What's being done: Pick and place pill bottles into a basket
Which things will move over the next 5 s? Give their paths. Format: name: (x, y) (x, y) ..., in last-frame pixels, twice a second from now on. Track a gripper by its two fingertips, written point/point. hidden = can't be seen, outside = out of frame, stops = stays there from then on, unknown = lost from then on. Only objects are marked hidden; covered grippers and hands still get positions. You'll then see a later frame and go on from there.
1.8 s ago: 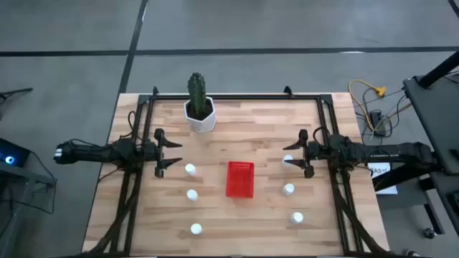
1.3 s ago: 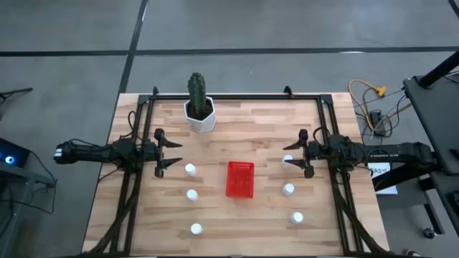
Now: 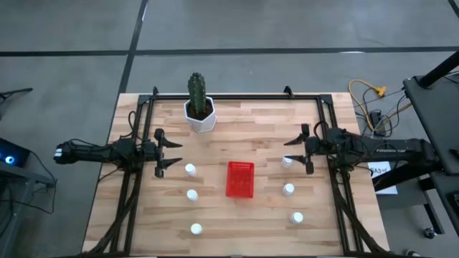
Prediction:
robot's right gripper: (284, 156)/(284, 146) (285, 157)/(284, 147) (283, 160)/(283, 150) (283, 163)/(282, 153) (283, 165)/(282, 156) (283, 166)/(283, 157) (283, 166)/(283, 157) stops

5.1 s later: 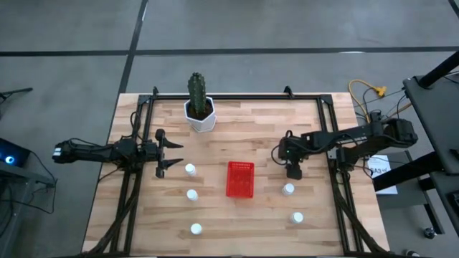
white pill bottle: (287, 161) (287, 161) (287, 161) (285, 159) (278, 154) hidden hidden hidden (247, 169) hidden hidden
robot's right gripper: (285, 168)/(285, 159) (284, 167)/(285, 159) (284, 166)/(284, 160) (284, 166)/(284, 159) (274, 158)/(273, 151) (265, 159)/(264, 152) (253, 167)/(251, 159) (249, 172)/(247, 164) stops

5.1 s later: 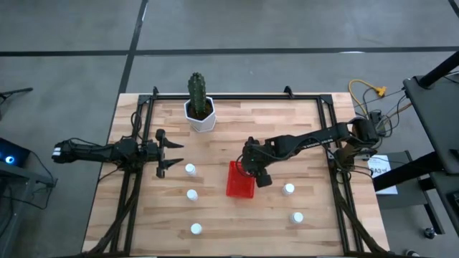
robot's right gripper: (249, 173)/(247, 166) (250, 173)/(248, 166) (250, 176)/(248, 169) (253, 176)/(250, 169) (253, 177)/(250, 168) (252, 176)/(248, 167) (246, 175)/(243, 166) (244, 176)/(241, 167) (238, 179)/(235, 170) (237, 176)/(234, 167) (250, 169)/(247, 159)

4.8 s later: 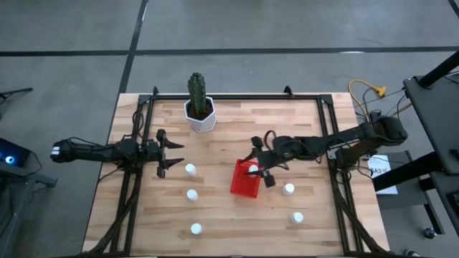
robot's left gripper: (185, 148)/(185, 159) (186, 149)/(187, 160) (192, 150)/(192, 161) (203, 152)/(202, 163) (206, 155)/(205, 166) (204, 155)/(202, 170) (202, 158)/(200, 173) (199, 162)/(197, 177) stops
robot's right gripper: (244, 173)/(241, 163) (255, 162)/(253, 152) stops

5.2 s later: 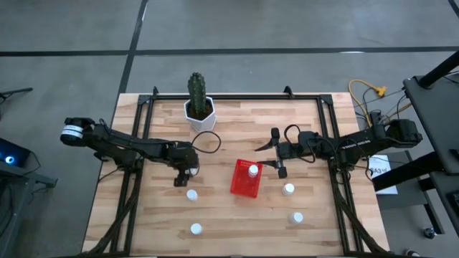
white pill bottle: (191, 170) (193, 169) (198, 167) (209, 167) (217, 167) (222, 165) (234, 167) (241, 168) (243, 168) (244, 168) hidden
robot's left gripper: (195, 163)/(193, 175) (196, 166)/(195, 173) (202, 164)/(201, 171) (215, 164)/(214, 171) (221, 162)/(219, 170) (227, 159)/(225, 167) (238, 163)/(235, 170) (244, 163)/(241, 171) stops
robot's right gripper: (256, 161)/(255, 151) (256, 161)/(255, 151) (256, 161)/(255, 151) (256, 161)/(255, 151) (266, 161)/(264, 151) (273, 160)/(271, 150) (275, 162)/(272, 152) stops

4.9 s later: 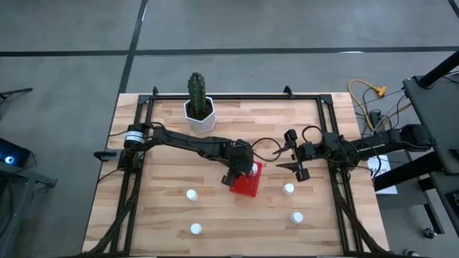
robot's left gripper: (246, 165)/(243, 172) (246, 164)/(243, 171) (246, 162)/(243, 170) (247, 160)/(244, 168) (247, 159)/(245, 167) (246, 159)/(244, 167) (246, 158)/(243, 168) (246, 155)/(243, 167) (246, 154)/(243, 167) (231, 172)/(227, 186) (219, 190)/(213, 204)

